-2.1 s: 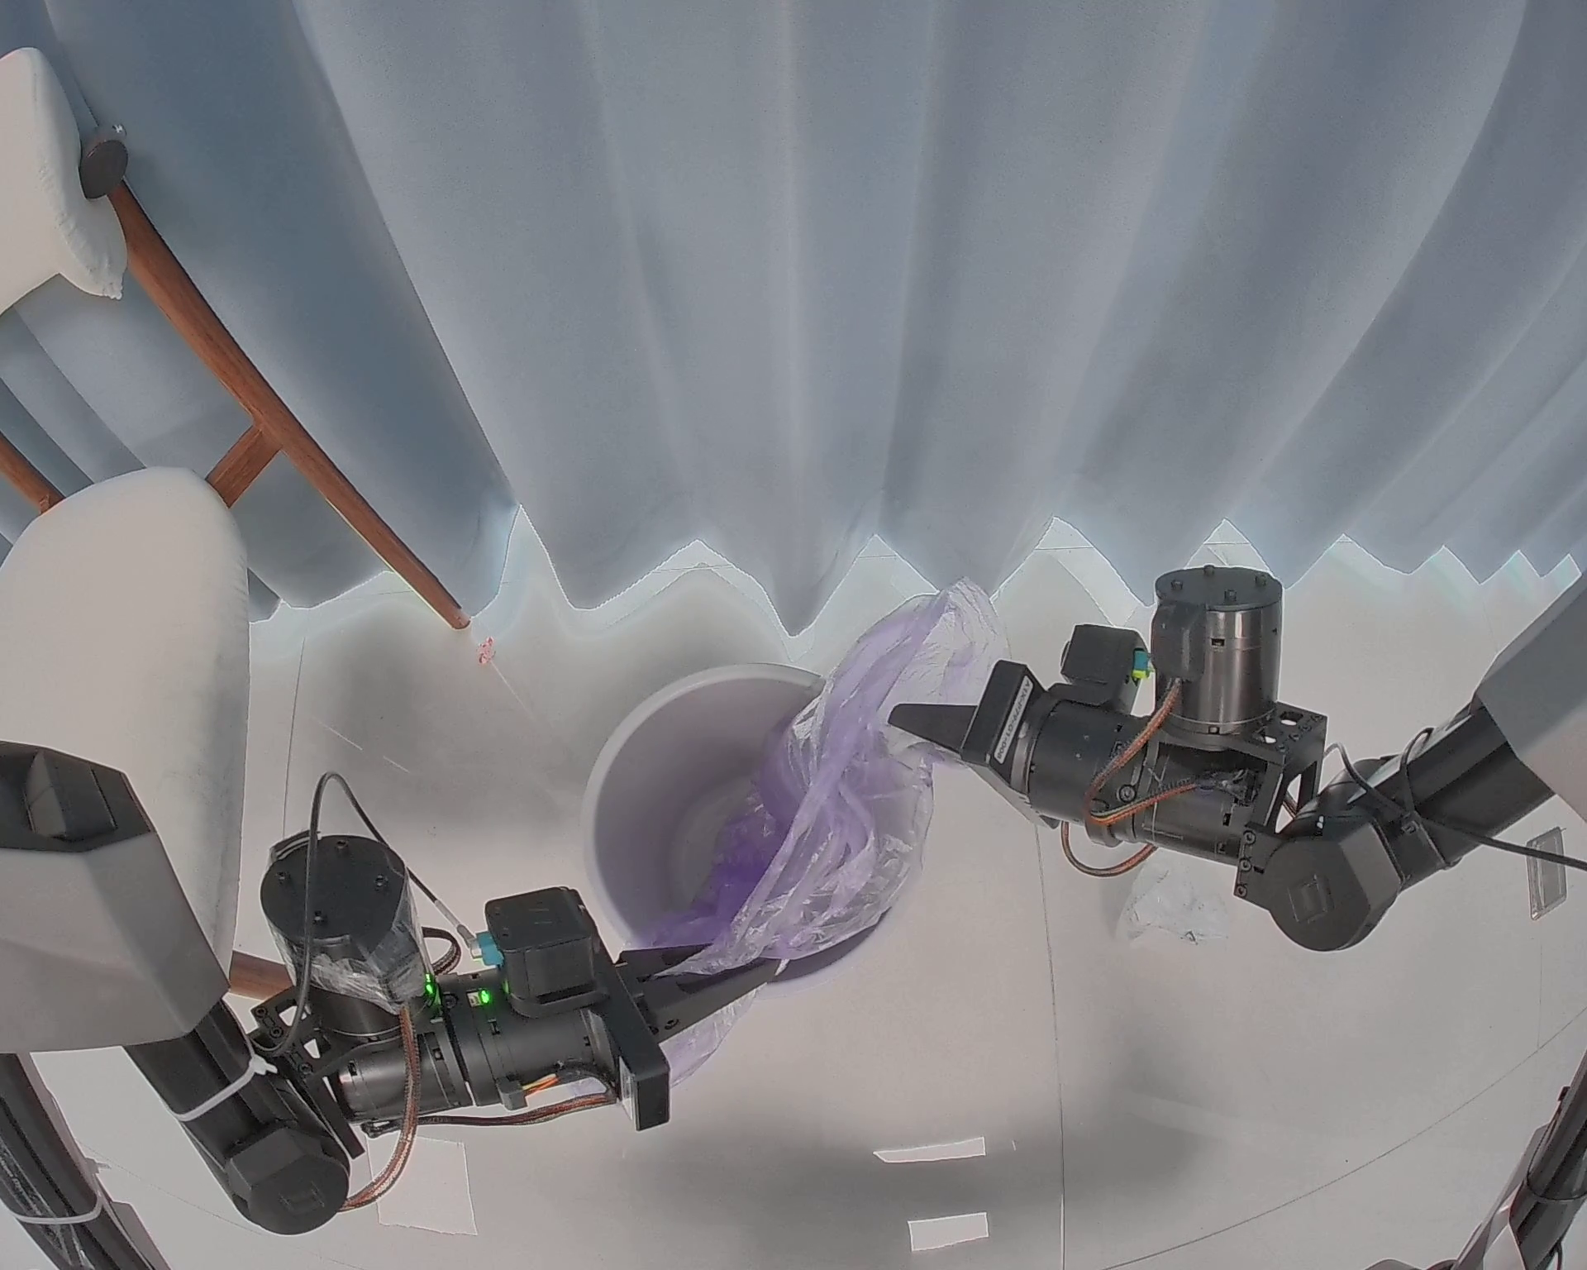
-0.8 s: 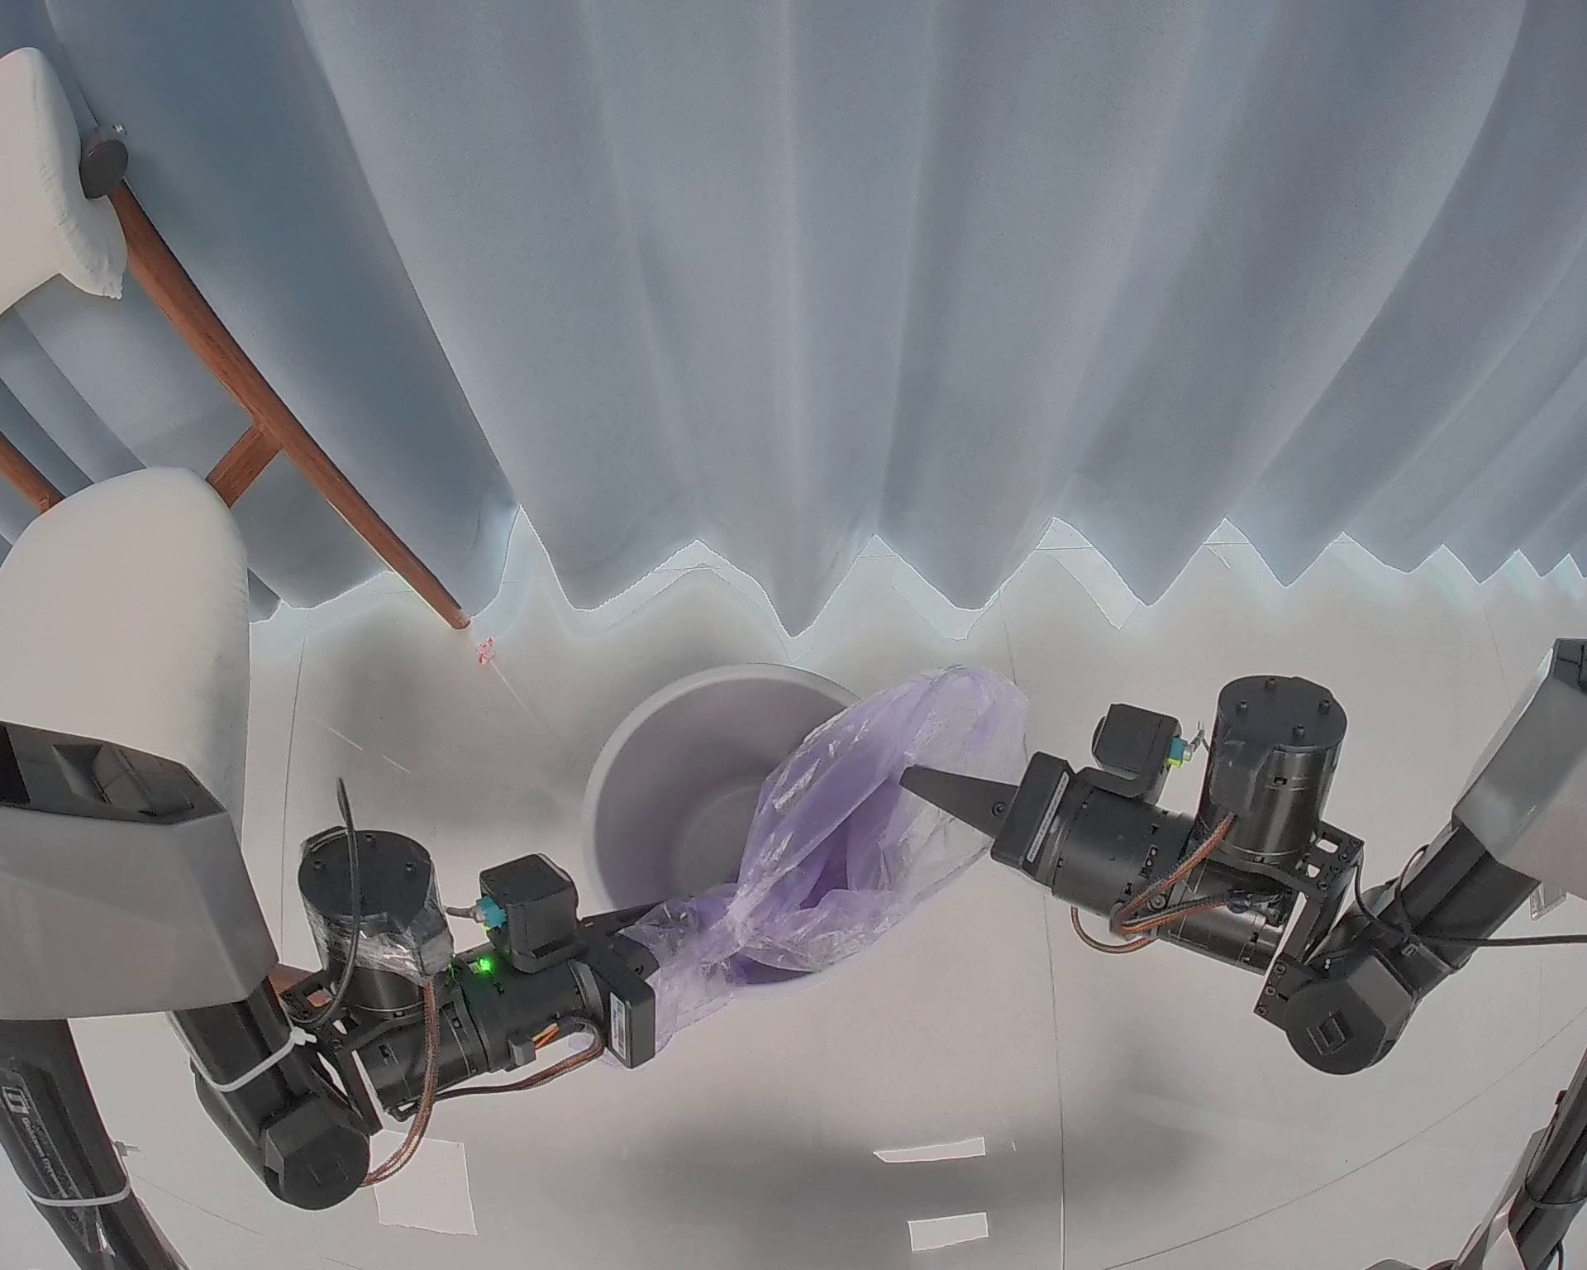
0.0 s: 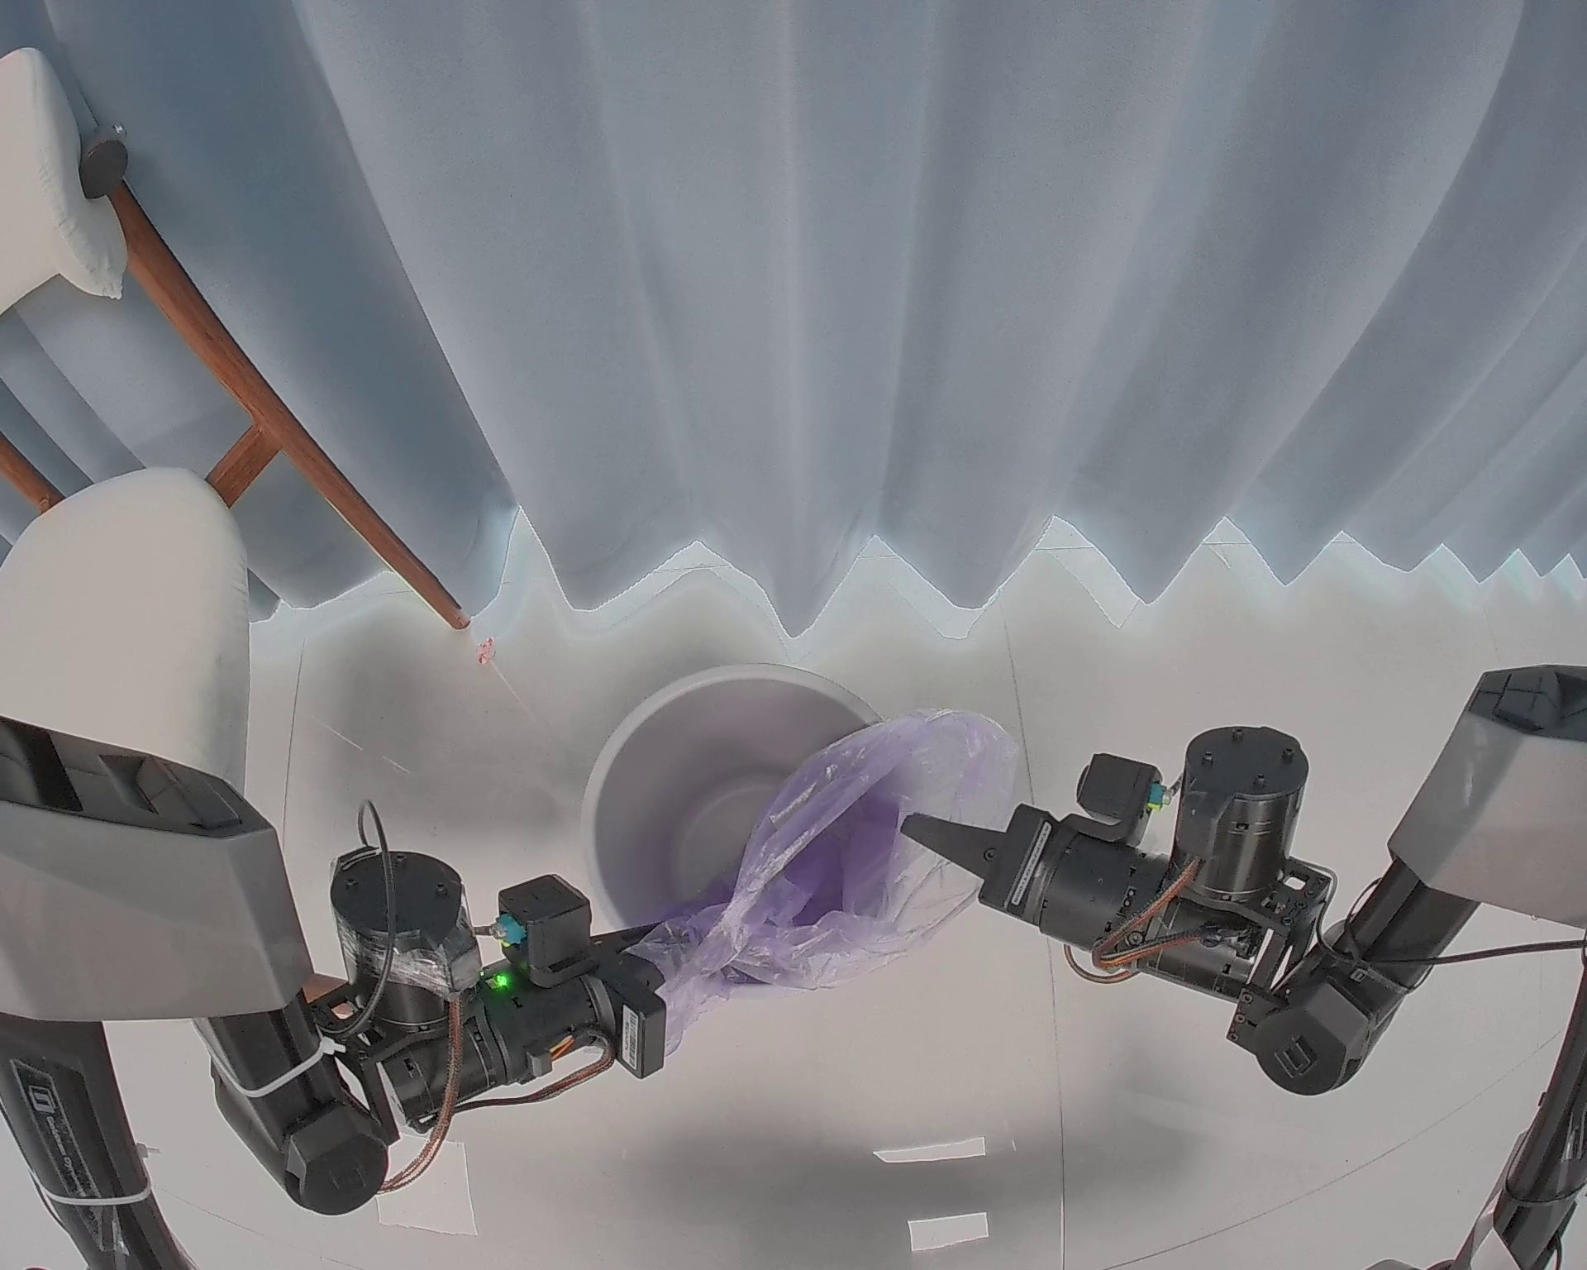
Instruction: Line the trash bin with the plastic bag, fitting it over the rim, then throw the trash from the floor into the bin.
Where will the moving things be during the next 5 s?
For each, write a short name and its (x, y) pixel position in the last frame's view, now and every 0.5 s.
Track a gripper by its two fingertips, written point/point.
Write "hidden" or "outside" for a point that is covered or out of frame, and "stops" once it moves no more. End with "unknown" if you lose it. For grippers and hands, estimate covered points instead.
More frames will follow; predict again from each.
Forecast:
purple plastic bag: (831, 863) (833, 868) (856, 858) (863, 853) (860, 860) (856, 867) (849, 872) (845, 877) (841, 882) stops
robot's left gripper: (697, 926)/(703, 930) (691, 938)/(711, 952) (621, 884)/(736, 964) (604, 885)/(720, 970) (562, 881)/(679, 966) (545, 890)/(658, 966) (587, 945)/(693, 1026) (596, 944)/(701, 1017) (578, 920)/(683, 984) (576, 923)/(682, 987) (629, 946)/(634, 949)
robot's right gripper: (912, 832)/(917, 834) (922, 820)/(926, 822) (965, 785)/(969, 788) (984, 768)/(987, 771) (985, 772)/(988, 775) (984, 767)/(988, 770) (971, 783)/(975, 785) (965, 787)/(968, 789) (959, 793)/(962, 795) stops

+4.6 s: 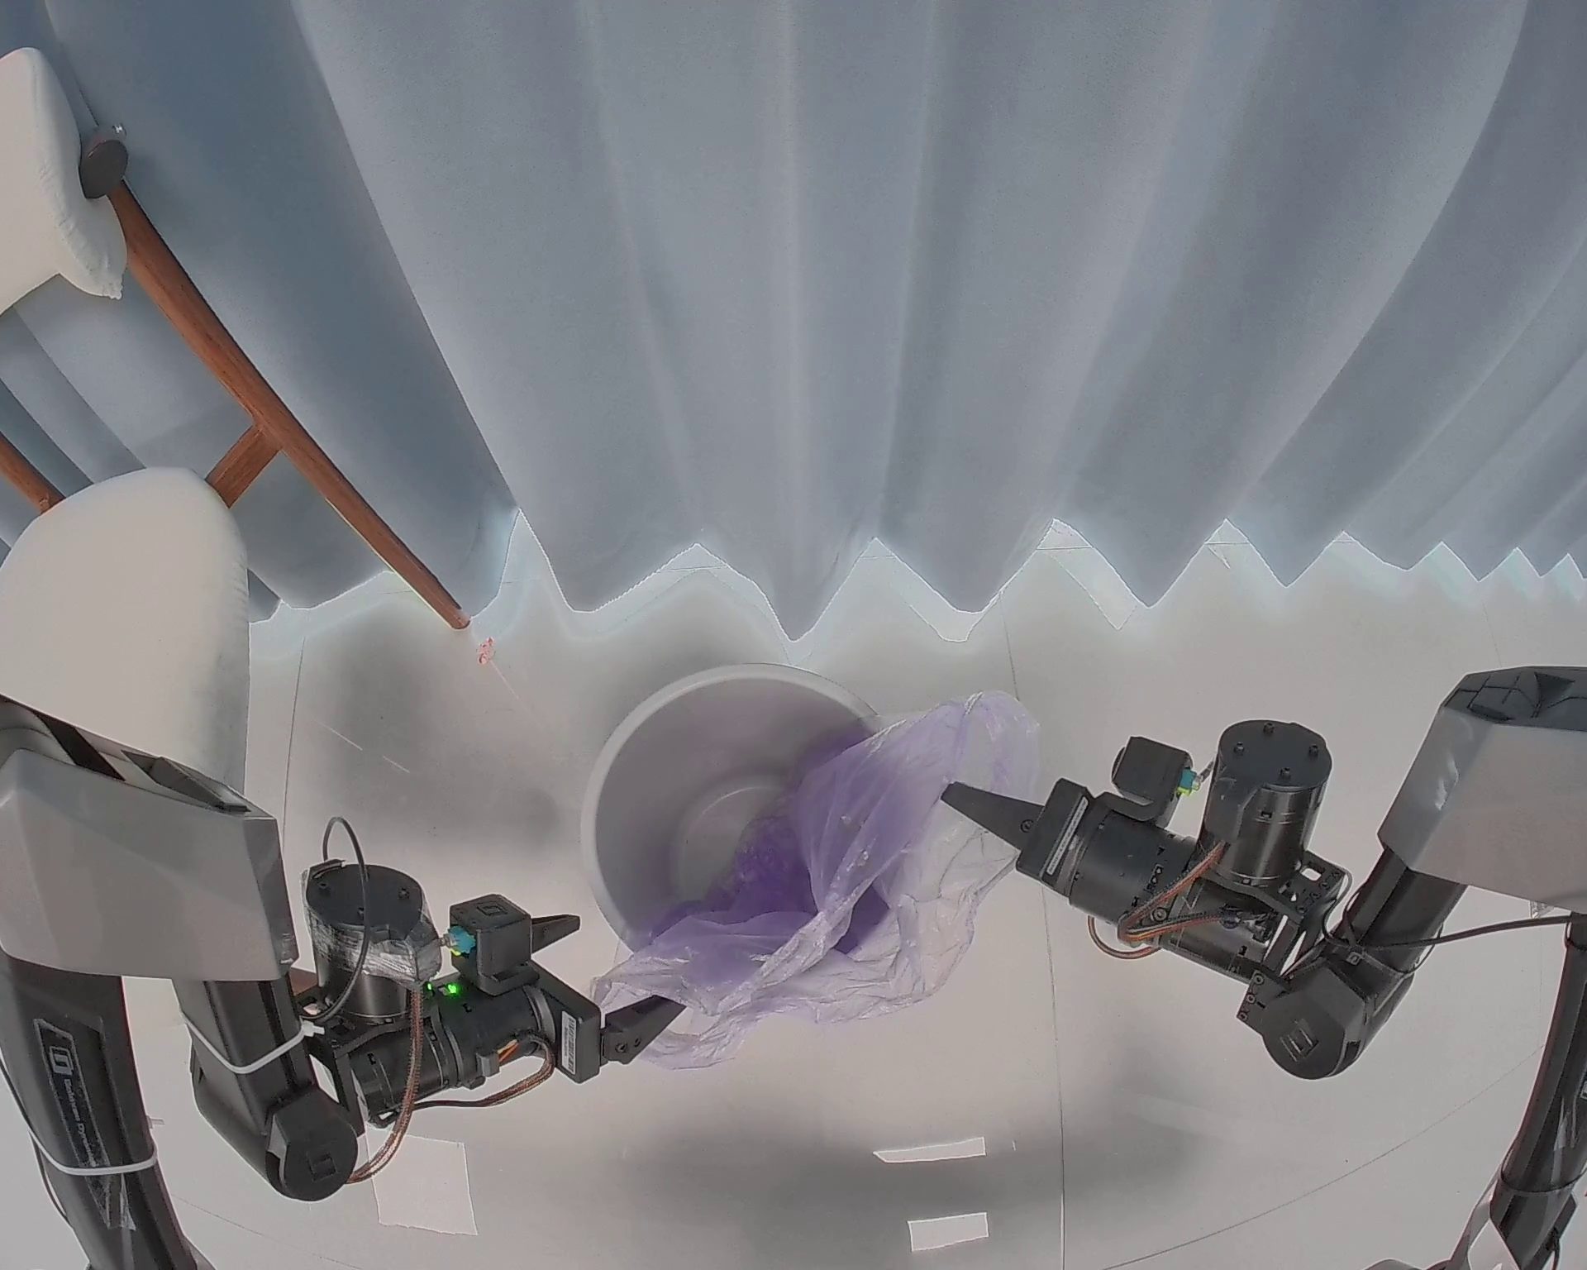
purple plastic bag: (836, 888) (834, 892) (828, 895) (820, 898) (813, 898) (812, 884) (799, 859) (768, 817) (745, 785) (752, 804) (754, 819)
grey trash bin: (744, 826) (744, 826) (745, 846) (747, 881) (749, 908) stops
robot's left gripper: (577, 925)/(683, 989) (631, 943)/(636, 946) (610, 905)/(615, 907) (631, 899)/(636, 902) (688, 869)/(694, 872) (714, 817)/(720, 819) (708, 766)/(713, 767) (624, 737)/(629, 737) (602, 744)/(607, 743) (610, 754)/(615, 753) (619, 767)/(624, 766)
robot's right gripper: (953, 800)/(957, 802) (952, 800)/(956, 803) (951, 803)/(955, 805) (948, 797)/(952, 799) (957, 776)/(960, 779) (957, 800)/(959, 802) (916, 796)/(920, 800) (901, 730)/(904, 734) (934, 724)/(937, 728) (935, 748)/(939, 752) (929, 735)/(932, 738)

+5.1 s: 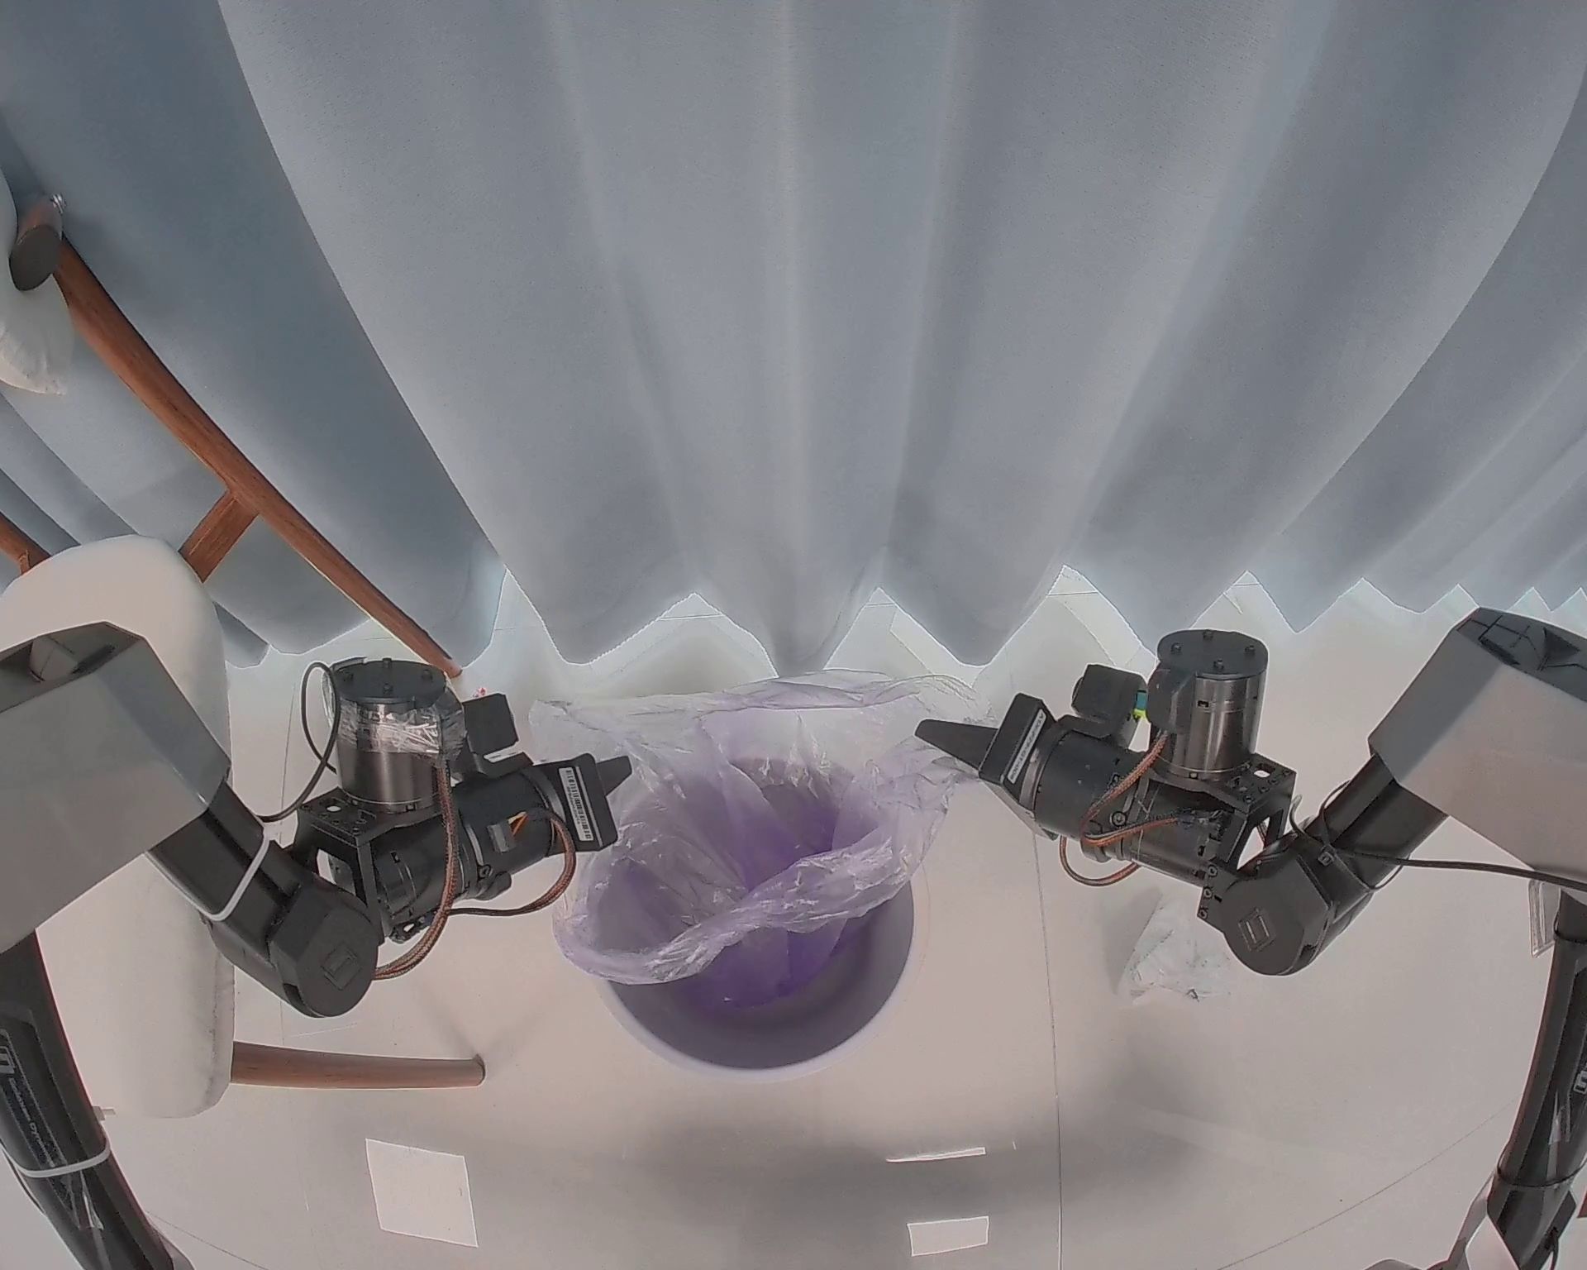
purple plastic bag: (754, 821) (760, 824) (766, 828) (769, 833) (779, 851) (744, 828) (709, 806) (714, 801) (721, 813) (737, 832) (751, 848)
robot's left gripper: (621, 767)/(626, 766) (633, 774)/(638, 773) (630, 764)/(636, 764) (629, 766)/(634, 765) (623, 778)/(628, 777) (570, 856)/(576, 855) (550, 905)/(555, 904) (566, 837)/(571, 835) (530, 883)/(534, 881) (520, 862)/(524, 860) (512, 951)/(596, 933)
robot's right gripper: (926, 736)/(930, 740) (876, 752)/(943, 810) (755, 881)/(852, 918) (729, 922)/(807, 946) (800, 963)/(806, 964) (841, 878)/(846, 880) (845, 721)/(850, 724) (878, 698)/(882, 701) (905, 794)/(909, 796) (925, 858)/(928, 860) (927, 862)/(930, 864)

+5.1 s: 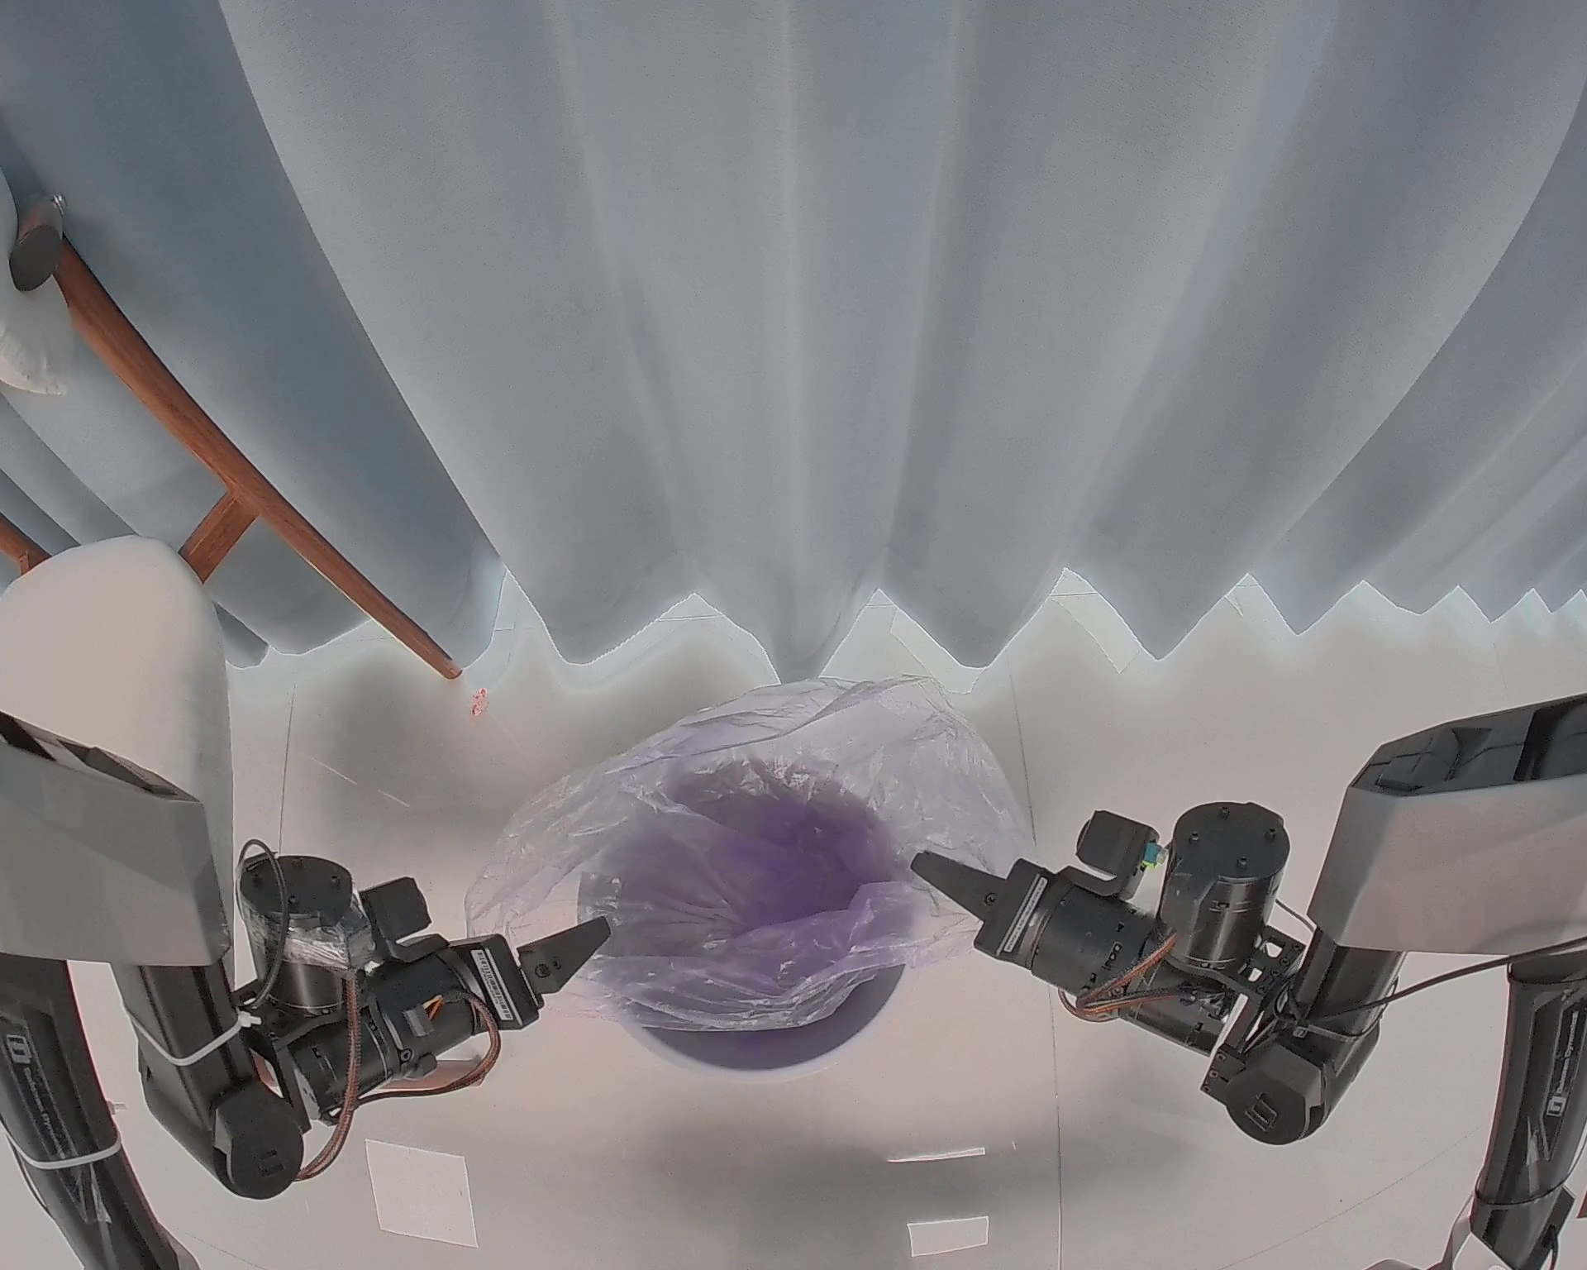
robot's left gripper: (506, 945)/(601, 929) (486, 873)/(579, 871) (467, 686)/(508, 618) (503, 732)/(588, 751) (524, 789)/(621, 882) (539, 778)/(634, 856) (556, 784)/(650, 855) (571, 768)/(645, 820) (603, 789)/(608, 791) (593, 746)/(596, 745) (636, 764)/(640, 762)
robot's right gripper: (923, 868)/(927, 870) (919, 879)/(923, 881) (912, 890)/(916, 892) (915, 894)/(919, 895) (919, 896)/(923, 896) (921, 905)/(925, 905) (915, 912)/(920, 913) (914, 912)/(918, 913) (916, 903)/(920, 903) (931, 864)/(935, 865) (932, 861)/(936, 863)

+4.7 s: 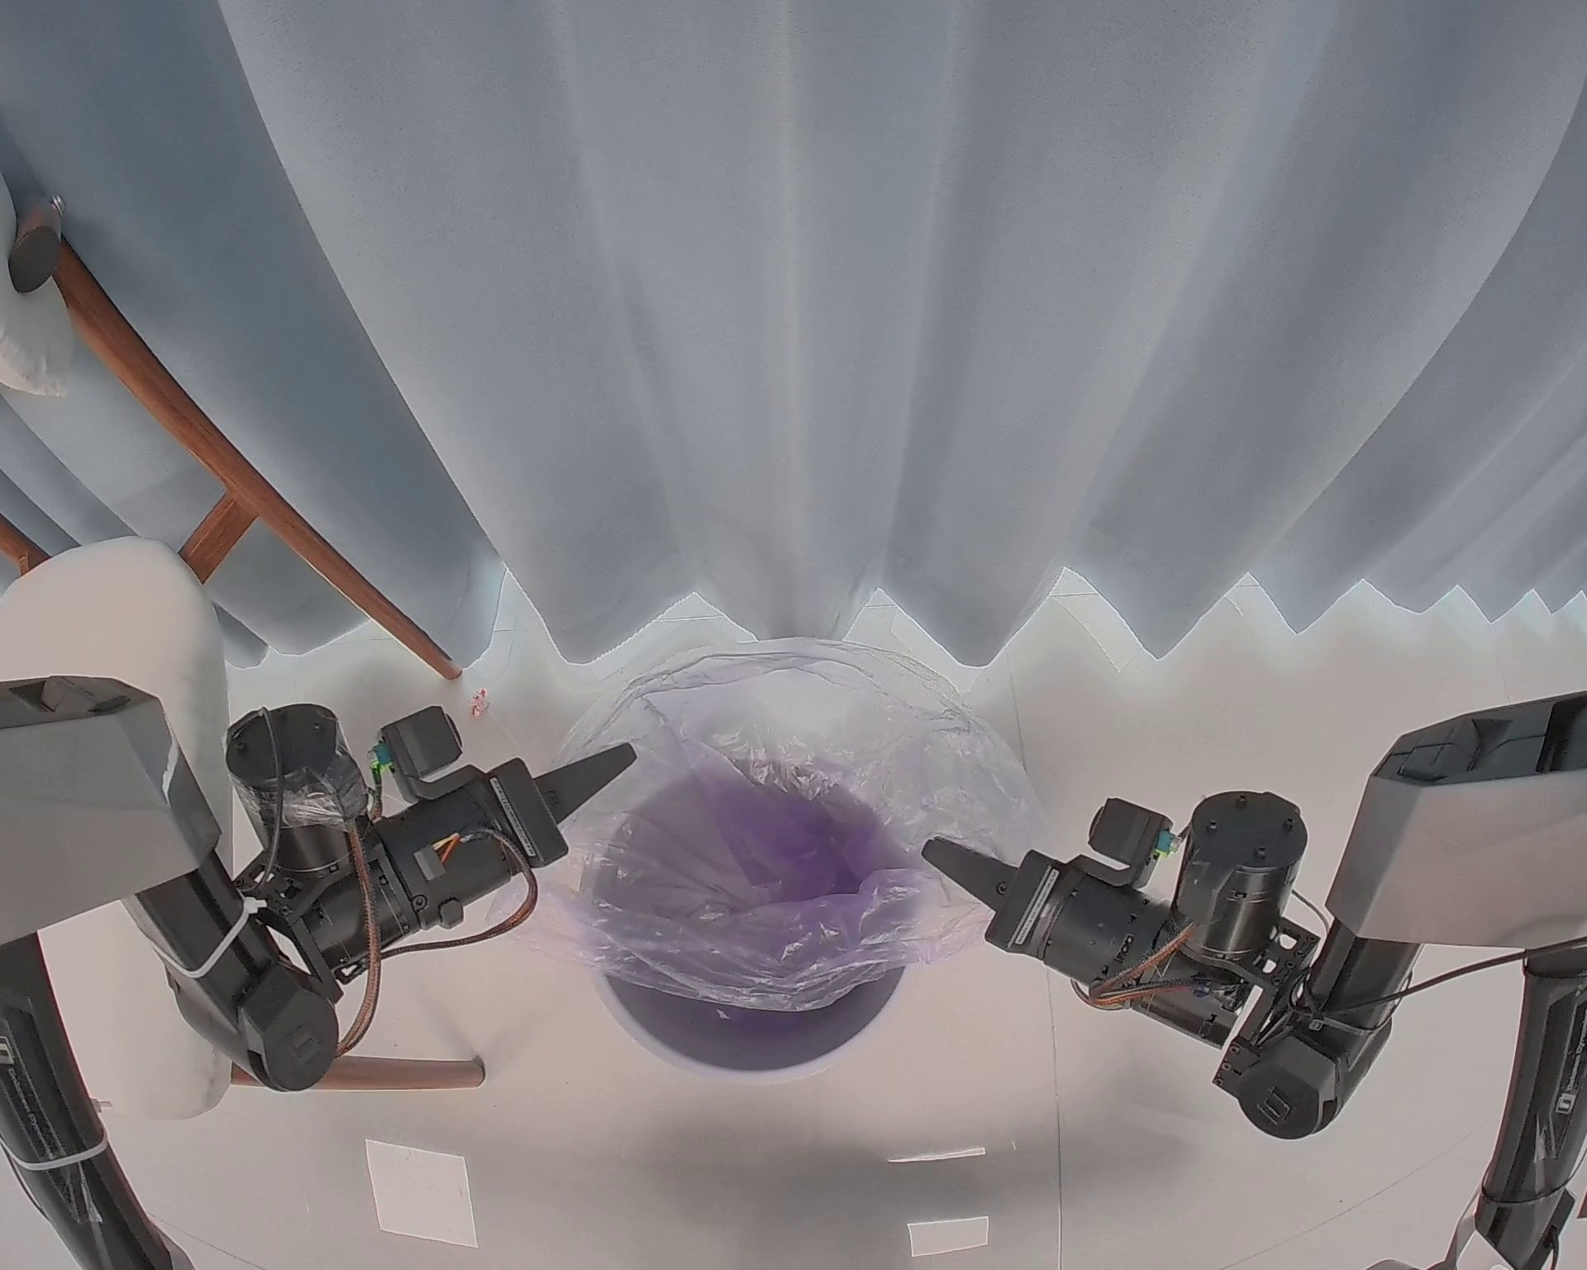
robot's left gripper: (624, 757)/(628, 755) (635, 761)/(638, 759) (629, 776)/(632, 774) (634, 794)/(637, 792) (631, 753)/(634, 751) (623, 740)/(626, 737) (628, 764)/(631, 760) (628, 796)/(631, 793) (622, 809)/(625, 806) (605, 811)/(607, 808) (584, 755)/(586, 752)
robot's right gripper: (934, 854)/(938, 856) (930, 864)/(934, 866) (924, 870)/(928, 872) (914, 899)/(918, 901) (958, 810)/(961, 812) (982, 782)/(985, 785) (972, 821)/(975, 823) (950, 871)/(954, 874) (945, 894)/(948, 896) (939, 890)/(943, 892) (971, 824)/(974, 827)

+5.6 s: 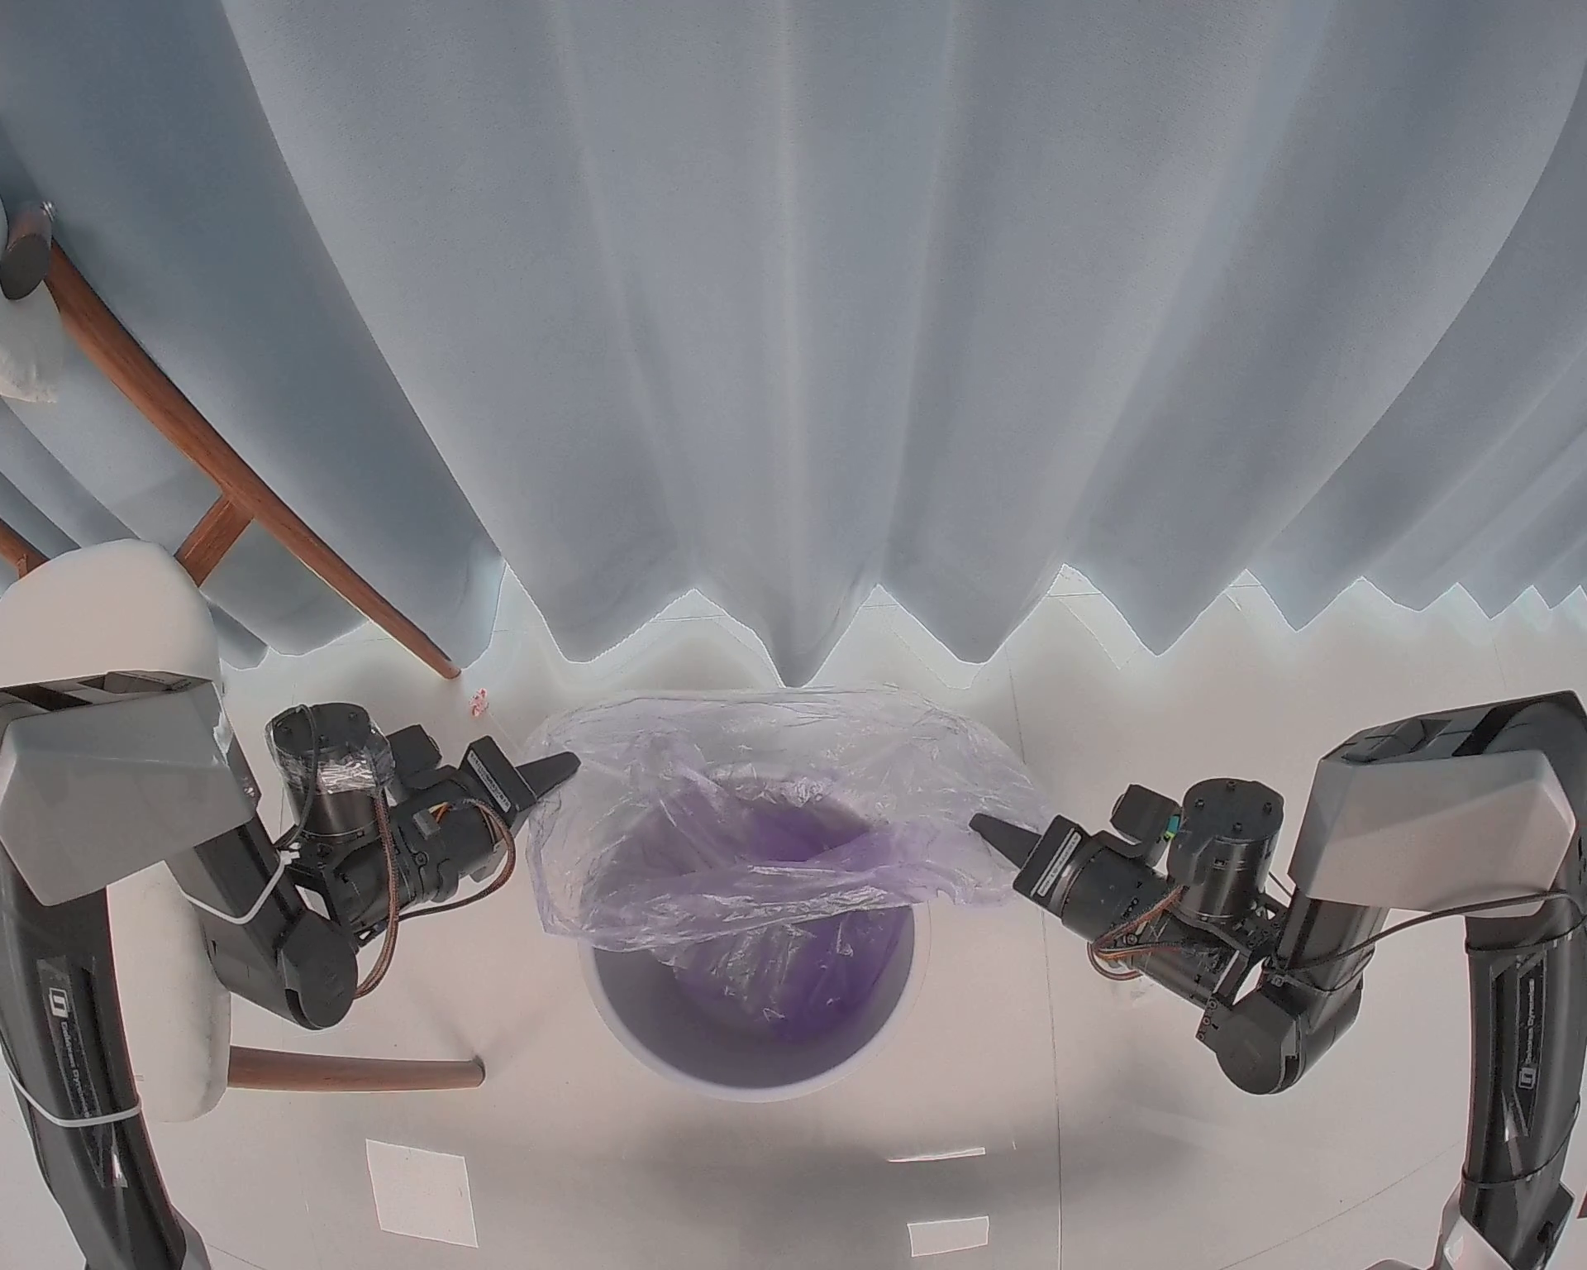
purple plastic bag: (774, 838) (773, 845) (772, 851) (775, 854) (784, 853) (784, 853) (784, 857) (784, 874) (775, 874) stops
robot's left gripper: (569, 765)/(571, 761) (573, 817)/(575, 813) (561, 832)/(563, 829) (565, 816)/(568, 813) (576, 800)/(579, 797) (575, 791)/(578, 789) (576, 790)/(579, 788) (578, 859)/(581, 857) (526, 940)/(529, 938) (513, 946)/(517, 945) (533, 901)/(536, 899)
robot's right gripper: (980, 827)/(984, 829) (968, 860)/(972, 862) (966, 874)/(970, 876) (913, 864)/(977, 895) (827, 941)/(901, 978) (724, 962)/(795, 1019) (750, 970)/(755, 973) (794, 979)/(799, 980) (874, 913)/(877, 915) (931, 878)/(934, 881) (951, 862)/(955, 865)

